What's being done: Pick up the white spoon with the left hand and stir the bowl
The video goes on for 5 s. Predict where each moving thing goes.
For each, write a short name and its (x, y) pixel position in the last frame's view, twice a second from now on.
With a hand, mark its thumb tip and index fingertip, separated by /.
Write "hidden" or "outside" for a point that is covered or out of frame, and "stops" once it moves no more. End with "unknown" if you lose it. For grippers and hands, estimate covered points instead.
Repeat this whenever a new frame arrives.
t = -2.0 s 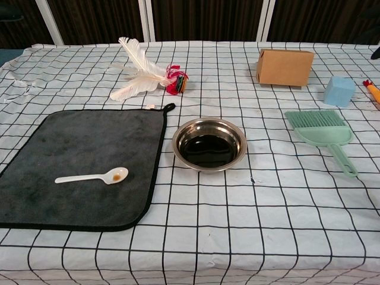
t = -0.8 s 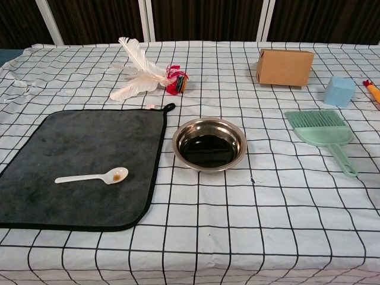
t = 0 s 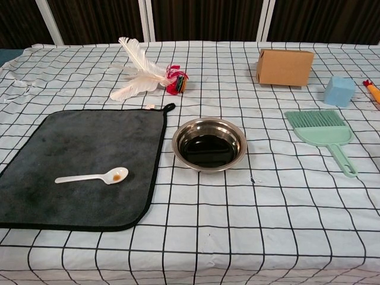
white plastic spoon: (95, 176) (95, 176) (95, 176) (95, 176) (95, 176) (95, 176) (95, 176) (93, 180) (90, 182) (88, 180) (86, 166)
left robot hand: outside (19, 161)/(43, 127) (42, 174)/(57, 151) (57, 181)/(68, 165) (65, 183)/(75, 171) (68, 185)/(77, 174) (68, 184)/(75, 175) (67, 182)/(74, 176) (65, 180)/(72, 174) (64, 178)/(70, 172) (62, 164)/(68, 158)

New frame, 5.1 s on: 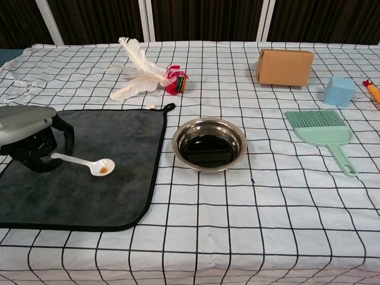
white plastic spoon: (86, 163) (118, 104) (185, 46) (227, 86) (221, 106) (210, 120) (208, 123) (216, 127) (227, 135) (221, 141) (207, 140)
left robot hand: (61, 161)/(68, 156) (95, 93)/(102, 88) (168, 22)/(175, 18) (223, 63)/(230, 60) (218, 87)/(226, 84) (208, 104)/(216, 100) (207, 108)/(214, 104) (215, 114)/(222, 110) (227, 122)/(234, 119) (222, 128)/(230, 125) (206, 126)/(214, 123)

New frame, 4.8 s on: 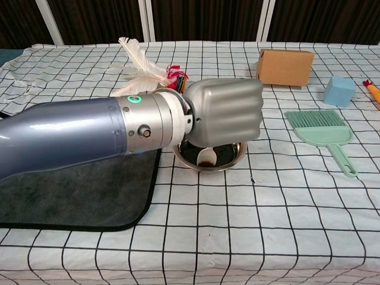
white plastic spoon: (211, 142) (198, 137) (199, 131) (210, 124) (228, 126) (235, 131) (226, 135) (196, 128) (202, 122) (219, 125) (231, 133)
left robot hand: (211, 129)/(219, 125) (197, 122)/(204, 118) (198, 117)/(206, 113) (210, 111)/(217, 108) (230, 113)/(237, 110) (237, 119)/(245, 115) (229, 119)/(236, 116) (198, 112)/(205, 109) (204, 107)/(212, 104) (222, 112)/(229, 108) (234, 122)/(242, 118)

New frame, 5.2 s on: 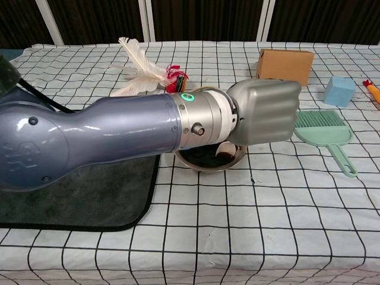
white plastic spoon: (234, 136) (226, 144) (209, 142) (198, 135) (200, 129) (211, 123) (229, 131) (214, 132) (205, 125) (209, 136) (207, 141)
left robot hand: (237, 126)/(245, 122) (230, 135)/(238, 132) (210, 130)/(218, 127) (198, 122)/(206, 119) (202, 115)/(210, 112) (214, 112)/(222, 108) (233, 122)/(241, 118) (216, 120)/(223, 117) (205, 111)/(213, 108) (205, 116)/(215, 111) (177, 113)/(237, 91)

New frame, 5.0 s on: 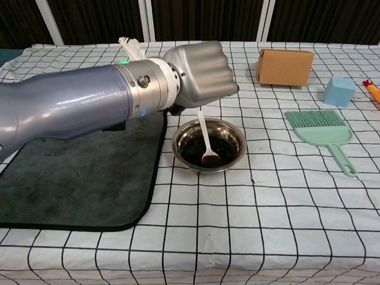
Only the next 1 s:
left robot hand: (175, 113)/(238, 90) (81, 67)/(74, 15) outside

